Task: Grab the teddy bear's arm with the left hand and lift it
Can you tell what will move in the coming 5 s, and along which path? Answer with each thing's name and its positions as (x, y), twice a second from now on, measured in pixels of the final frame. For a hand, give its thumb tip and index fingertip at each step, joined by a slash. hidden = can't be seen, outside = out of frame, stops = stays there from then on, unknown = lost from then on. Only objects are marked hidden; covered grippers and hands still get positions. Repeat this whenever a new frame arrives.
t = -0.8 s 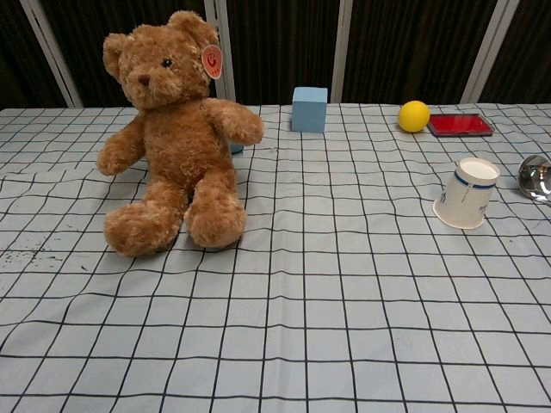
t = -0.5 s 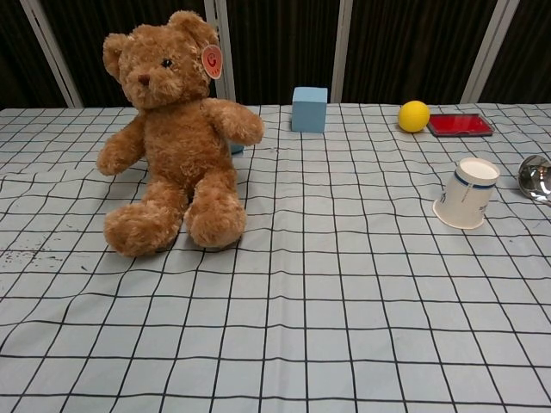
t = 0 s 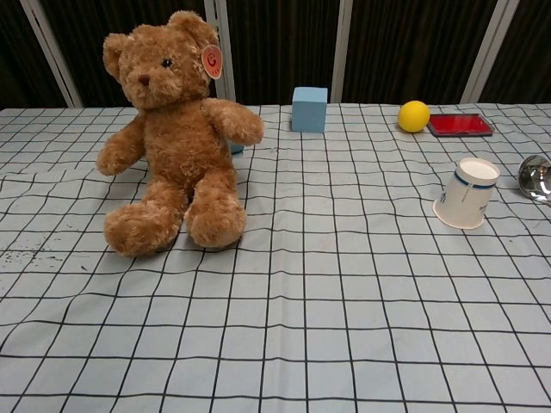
five-fingered robot hand: outside outside outside (23, 150)/(27, 137) (89, 154)/(87, 141) (123, 154)/(119, 141) (141, 154)/(137, 141) (137, 146)/(134, 137) (132, 135)/(130, 127) (127, 139)/(125, 131) (127, 148)/(125, 139)

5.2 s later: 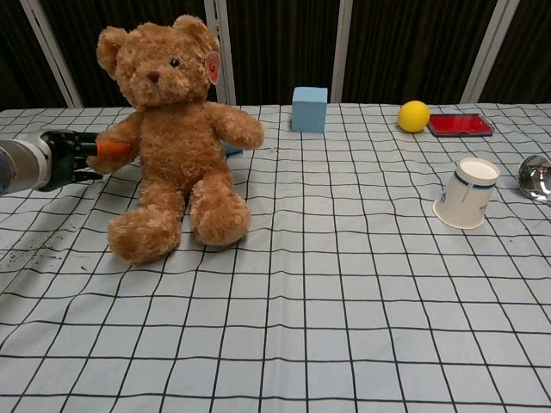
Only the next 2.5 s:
five-fingered robot hand: (128, 150)/(127, 140) (133, 153)/(130, 143) (135, 153)/(132, 143) (144, 154)/(133, 136) (150, 156)/(136, 114) (115, 110)/(103, 47)

